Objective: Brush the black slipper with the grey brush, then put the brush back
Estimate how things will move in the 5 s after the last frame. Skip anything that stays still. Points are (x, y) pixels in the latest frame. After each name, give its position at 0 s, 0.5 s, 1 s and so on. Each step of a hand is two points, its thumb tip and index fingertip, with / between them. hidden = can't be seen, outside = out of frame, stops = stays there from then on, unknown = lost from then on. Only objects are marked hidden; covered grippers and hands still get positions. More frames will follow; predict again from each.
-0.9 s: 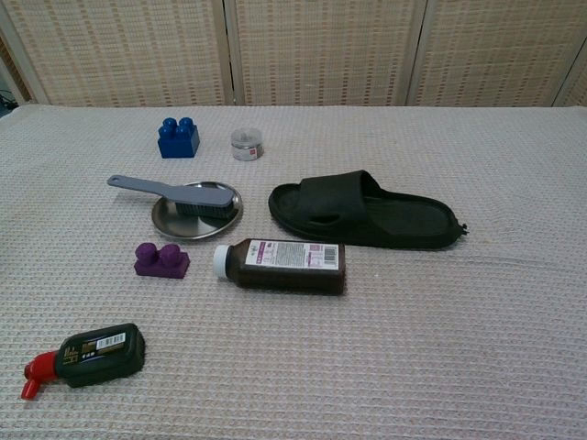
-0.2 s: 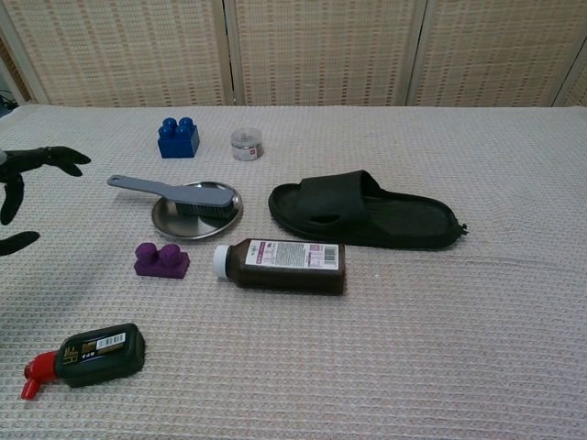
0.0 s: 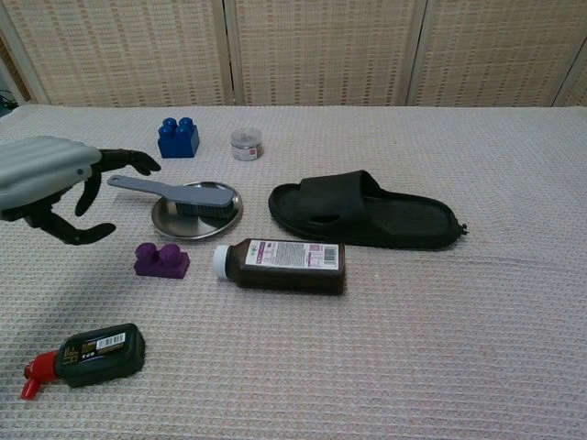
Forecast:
grey brush: (179, 196) (179, 196) (179, 196) (179, 194) (186, 188) (209, 172) (249, 173) (300, 183) (300, 185) (305, 189) (298, 187)
left hand: (114, 227)/(159, 169) (178, 213)/(216, 169) (186, 214)/(220, 180) (182, 215)/(213, 184) (191, 205)/(216, 177) (208, 190)/(237, 158) (247, 191)/(276, 158) (295, 204)/(325, 169) (298, 207)/(326, 172) (302, 212)/(332, 177) (296, 210)/(326, 175)
right hand: outside outside outside outside outside (494, 269)/(420, 221) (480, 275)/(409, 228) (466, 280)/(398, 233) (467, 282)/(396, 234) (470, 282)/(398, 234) (475, 275)/(402, 230)

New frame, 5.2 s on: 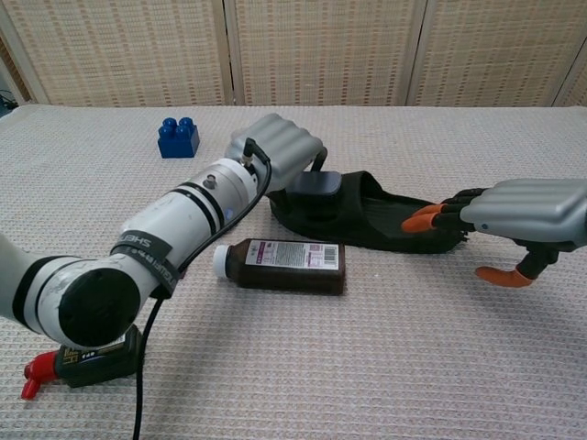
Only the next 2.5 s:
grey brush: (286, 183) (280, 179) (199, 183) (181, 193) stops
left hand: (286, 206)/(315, 171) (277, 203)/(309, 168) (201, 208)/(233, 176) (184, 219)/(220, 184) (192, 207)/(225, 170) (59, 215)/(90, 129)
right hand: (477, 271)/(403, 227) (483, 235)/(406, 177) (509, 198)/(422, 128) (511, 192)/(423, 123) (544, 201)/(453, 122) outside

